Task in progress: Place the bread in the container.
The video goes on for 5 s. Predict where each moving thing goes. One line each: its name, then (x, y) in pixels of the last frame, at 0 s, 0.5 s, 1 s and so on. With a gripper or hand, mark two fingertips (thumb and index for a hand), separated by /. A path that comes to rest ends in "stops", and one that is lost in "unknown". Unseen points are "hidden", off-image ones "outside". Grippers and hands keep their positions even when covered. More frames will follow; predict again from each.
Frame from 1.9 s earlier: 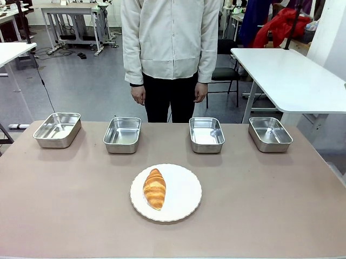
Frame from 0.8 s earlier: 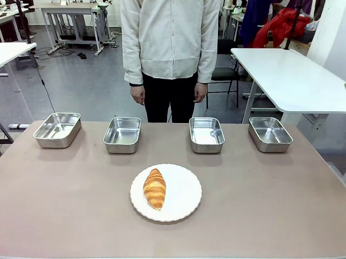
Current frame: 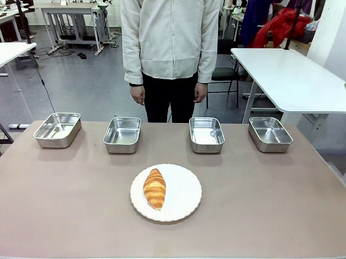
human hand on the left: (144, 102)/(143, 105) (144, 102)/(144, 106) (145, 105)/(145, 108) (136, 111)/(130, 115) (133, 115)/(128, 117) (134, 115)/(128, 117) (134, 113)/(128, 117) stops
human hand on the right: (196, 99)/(195, 102) (196, 99)/(195, 102) (196, 99)/(195, 103) (203, 99)/(201, 102) (213, 101)/(211, 104) (219, 102)/(218, 105) (217, 102)/(215, 105) (210, 100)/(208, 103) (202, 99)/(201, 101) (197, 98)/(196, 100) (197, 98)/(196, 100)
robot's left gripper: outside outside outside outside outside outside outside (23, 66)/(20, 64) (86, 84)/(68, 82) (130, 141)/(104, 137) (148, 158)/(122, 156)

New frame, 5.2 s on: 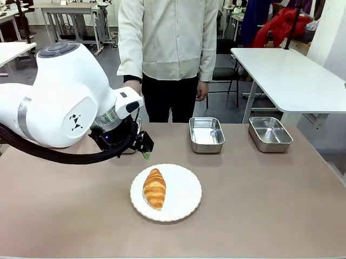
golden croissant: (155, 189) (155, 189) (155, 189) (155, 189) (155, 189) (156, 190) (156, 190) (157, 186) (149, 147) (132, 134) (119, 123)
robot's left gripper: (147, 158)/(121, 156) (149, 160)/(122, 158) (170, 175)/(142, 174) (169, 184)/(141, 183) (168, 192)/(140, 191) (166, 193)/(148, 193) (166, 193)/(149, 193) (166, 189)/(149, 189) (159, 149)/(142, 149) (138, 124)/(123, 124) (129, 125)/(114, 124)

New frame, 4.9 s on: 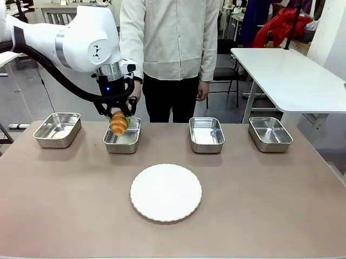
golden croissant: (118, 123) (121, 123) (122, 129) (121, 130) (126, 137) stops
human hand on the left: (134, 110)/(129, 117) (134, 110)/(129, 117) (134, 110)/(129, 117) (134, 110)/(129, 117) (134, 110)/(129, 117) (134, 110)/(130, 117) (136, 110)/(132, 117) (140, 106)/(137, 111) (143, 99)/(141, 103) (144, 97)/(143, 100) (145, 98)/(143, 101)
robot's left gripper: (128, 125)/(114, 124) (131, 125)/(116, 124) (131, 131)/(118, 131) (131, 131)/(114, 131) (134, 128)/(112, 128) (134, 128)/(112, 128) (132, 120)/(110, 120) (115, 113)/(88, 112) (99, 140)/(70, 139) (97, 149)/(68, 148) (96, 148)/(67, 146)

